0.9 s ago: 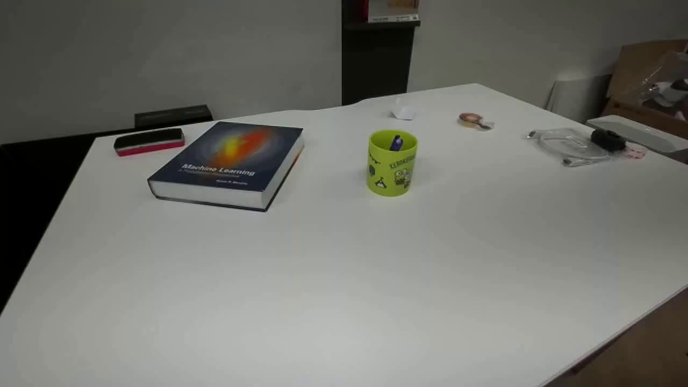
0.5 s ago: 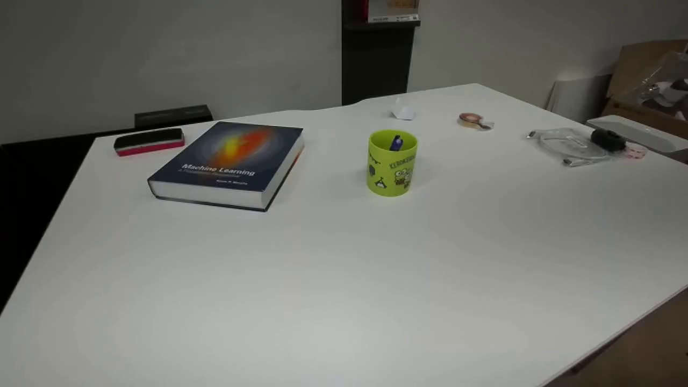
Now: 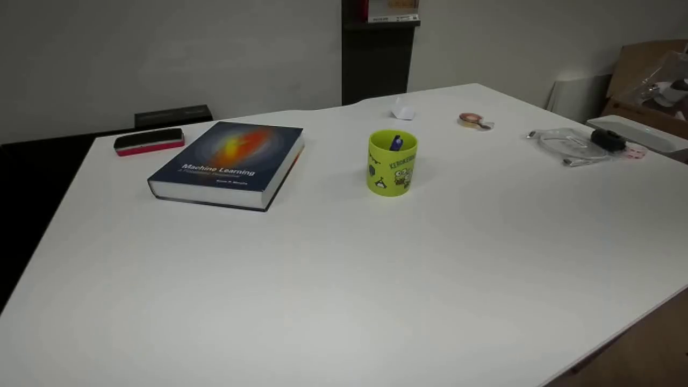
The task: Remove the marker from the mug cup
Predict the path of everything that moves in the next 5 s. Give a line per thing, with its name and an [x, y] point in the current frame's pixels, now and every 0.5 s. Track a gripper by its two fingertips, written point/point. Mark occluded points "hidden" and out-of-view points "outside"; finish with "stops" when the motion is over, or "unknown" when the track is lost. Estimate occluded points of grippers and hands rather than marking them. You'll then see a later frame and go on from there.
black robot gripper: outside outside outside outside outside [462, 60]/[506, 31] [401, 102]/[444, 75] [386, 108]/[432, 84] [380, 118]/[429, 102] [380, 136]/[429, 122] [385, 140]/[415, 132]

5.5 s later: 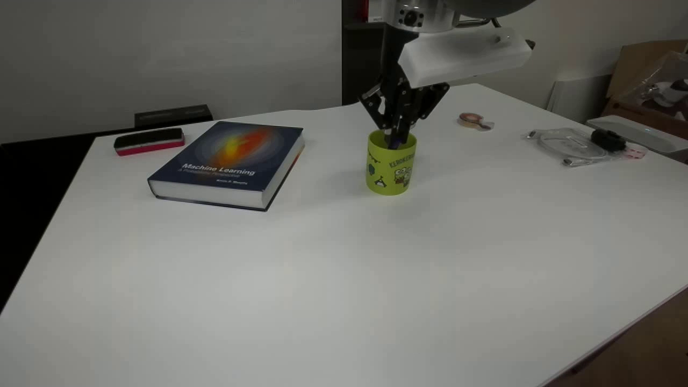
white marker with blue cap: [389, 161] [389, 138] [386, 97] [412, 48] [450, 50] [466, 87] [459, 109] [444, 125] [447, 136] [450, 155] [447, 169]
black robot gripper: [391, 142]/[401, 140] [391, 119]/[401, 117] [389, 72]/[399, 71] [417, 18]/[428, 18] [457, 18]/[469, 18] [472, 52]/[485, 53] [465, 74]/[477, 75] [449, 91]/[461, 93] [452, 104]/[464, 107] [457, 122]/[467, 124] [451, 137]/[461, 139]

